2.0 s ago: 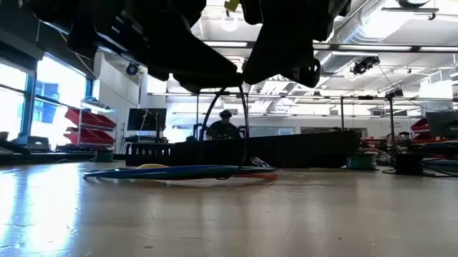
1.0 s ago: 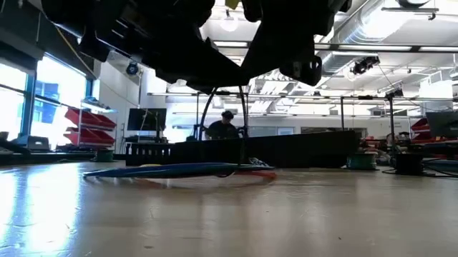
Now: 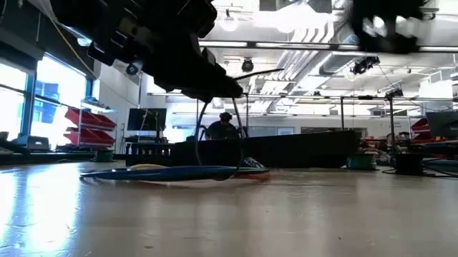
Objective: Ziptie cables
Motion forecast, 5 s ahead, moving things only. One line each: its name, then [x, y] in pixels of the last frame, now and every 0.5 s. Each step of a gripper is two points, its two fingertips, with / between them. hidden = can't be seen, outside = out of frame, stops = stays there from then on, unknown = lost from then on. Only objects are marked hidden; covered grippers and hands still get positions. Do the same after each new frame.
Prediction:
multicolored cable bundle: [177, 172] [177, 173] [177, 173] [177, 173] [177, 173] [177, 173] [179, 146] [176, 145] [174, 145] [168, 148] [152, 157]
black zip tie: [224, 125] [222, 127] [221, 129] [220, 132] [220, 133] [219, 135] [304, 99] [310, 96] [311, 99] [308, 104] [308, 124]
left gripper: [240, 94]/[243, 90] [237, 96]/[240, 91] [239, 96]/[242, 91] [240, 95]/[243, 90] [242, 94]/[245, 91] [242, 101]/[245, 96] [240, 106]/[243, 100] [236, 112]/[239, 106] [232, 118]/[235, 111] [225, 122]/[229, 115] [213, 143]/[217, 137]
right gripper: [361, 47]/[390, 51] [242, 68]/[252, 89] [242, 75]/[251, 91] [243, 82]/[251, 93] [243, 87]/[250, 95] [244, 89]/[252, 96] [420, 104]/[426, 109] [314, 92]/[326, 106] [225, 120]/[240, 133] [225, 125]/[233, 131] [278, 131]/[286, 136]

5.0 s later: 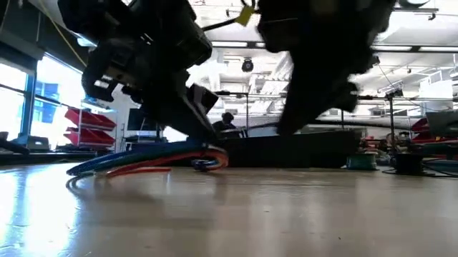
multicolored cable bundle: [152, 157] [150, 159] [148, 159] [148, 159] [147, 160] [144, 161] [139, 165] [135, 168] stops
black zip tie: [308, 124] [310, 130] [310, 136] [308, 142] [308, 146] [307, 149] [306, 153] [304, 156] stops
left gripper: [213, 143]/[217, 137] [212, 147]/[216, 142] [211, 149]/[216, 144] [211, 150]/[215, 144] [209, 150]/[213, 144] [205, 152]/[209, 146] [197, 158]/[203, 151] [190, 163]/[198, 156] [189, 164]/[197, 156] [190, 165]/[198, 156] [189, 156]/[196, 148]
right gripper: [278, 131]/[286, 136] [376, 72]/[385, 77] [347, 79]/[356, 86] [234, 130]/[241, 140] [214, 142]/[220, 152] [212, 140]/[220, 149] [202, 130]/[217, 142] [192, 119]/[213, 136] [192, 144]/[204, 154] [193, 160]/[200, 167] [207, 156]/[217, 169]

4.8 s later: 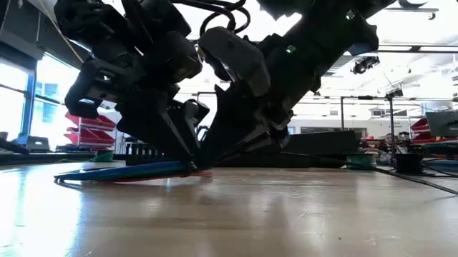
black zip tie: [304, 158] [302, 157] [299, 155] [297, 153] [299, 158] [300, 163] [301, 164] [301, 164] [301, 164] [302, 161] [303, 157]
long black duct cover: [263, 151] [263, 151] [263, 151] [263, 151] [263, 151] [263, 151] [269, 164] [274, 167] stops
left gripper: [192, 166]/[200, 157] [185, 142]/[191, 134] [177, 118]/[182, 111] [170, 94]/[174, 89] [161, 108]/[166, 103] [152, 121]/[158, 117] [153, 116]/[159, 112] [158, 116]/[164, 112] [150, 107]/[156, 103] [125, 85]/[134, 81] [97, 60]/[110, 57]
right gripper: [195, 161]/[203, 169] [223, 148]/[239, 168] [251, 135]/[275, 166] [279, 121]/[311, 164] [283, 116]/[304, 142] [287, 112]/[296, 120] [311, 128]/[316, 129] [285, 114]/[289, 115] [254, 106]/[258, 106] [233, 128]/[240, 128] [215, 156]/[225, 157]

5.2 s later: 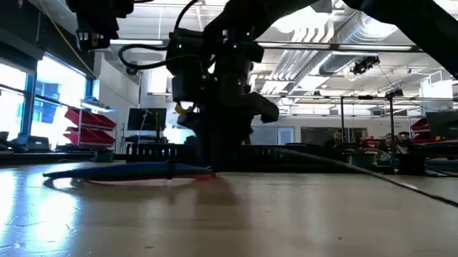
multicolored cable bundle: [133, 171] [150, 172] [161, 173] [191, 155] [236, 123] [260, 92] [259, 82] [252, 76] [235, 57] hidden hidden
black zip tie: [304, 156] [130, 155] [61, 152] [94, 120] [149, 68] [185, 33] [190, 34] [182, 33] [200, 13] hidden hidden
black slotted cable duct: [238, 156] [238, 156] [238, 156] [238, 156] [238, 156] [238, 156] [238, 156] [238, 156] [235, 138] [213, 76] [248, 137]
left gripper: [86, 50]/[100, 47] [86, 50]/[101, 47] [83, 49]/[100, 46] [111, 75]/[125, 72] [160, 119]/[168, 116] [180, 142]/[187, 140] [192, 122]/[195, 119] [172, 147]/[177, 145] [176, 128]/[181, 126] [152, 59]/[161, 55] [178, 121]/[187, 118]
right gripper: [208, 168]/[219, 168] [232, 164]/[243, 163] [251, 164]/[267, 172] [284, 133]/[302, 143] [328, 77]/[346, 83] [358, 31]/[372, 26] [366, 20]/[378, 7] [364, 14]/[374, 0] outside outside outside

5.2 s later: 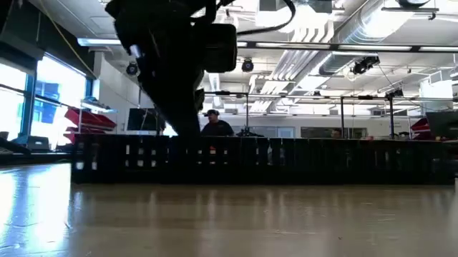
multicolored cable bundle: hidden [233, 6] [222, 7] [229, 3] [243, 3] hidden hidden [208, 54] [215, 119] [227, 128] [232, 137]
black zip tie: hidden hidden hidden hidden hidden hidden hidden [262, 91] [279, 127] [277, 132] [279, 125]
black slotted cable duct: [262, 161] [253, 160] [253, 160] [253, 160] [253, 160] [253, 160] [253, 160] [253, 160] [253, 160] [255, 160] [257, 160]
left gripper: [189, 146]/[198, 143] [136, 30]/[141, 27] [179, 13]/[183, 11] [208, 0]/[213, 0] [241, 24]/[244, 21] [233, 0]/[238, 0] outside [75, 87]/[84, 82] [80, 158]/[92, 153] [84, 161]/[95, 156] [50, 137]/[61, 134]
right gripper: outside [258, 9]/[266, 6] outside outside outside outside outside [358, 70]/[401, 63] [379, 114]/[409, 122] [391, 135]/[414, 140] [395, 141]/[416, 145]

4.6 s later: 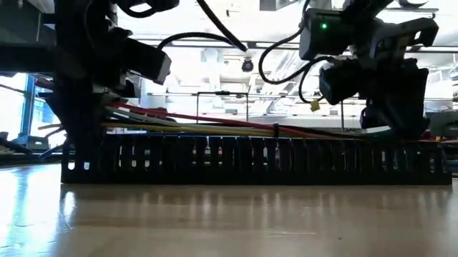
multicolored cable bundle: [229, 130] [233, 139] [236, 146] [235, 146] [234, 146] [232, 145] [220, 140] [223, 152] [234, 149] [249, 146] [273, 151]
black zip tie: [276, 133] [279, 122] [281, 115] [278, 120] [278, 120] [278, 120] [268, 110] [264, 121] [268, 120] [277, 114] [297, 108]
black slotted cable duct: [255, 160] [257, 160] [258, 160] [255, 160] [255, 160] [253, 160] [250, 160] [258, 160] [269, 160] [285, 160] [306, 160]
left gripper: [84, 161]/[95, 157] [42, 131]/[52, 128] [36, 106]/[45, 103] [151, 109]/[158, 104] [145, 143]/[156, 138] [112, 142]/[123, 140] [94, 120]/[106, 116] [67, 147]/[75, 144] [78, 132]/[85, 130] [89, 115]/[95, 112] [90, 108]/[97, 105]
right gripper: [394, 139]/[415, 143] [396, 141]/[416, 145] [396, 143]/[415, 146] [394, 143]/[411, 146] [393, 143]/[410, 146] [391, 143]/[408, 146] [385, 140]/[400, 143] [385, 143]/[400, 146] [386, 129]/[404, 133] [394, 114]/[411, 120] [411, 107]/[427, 115]

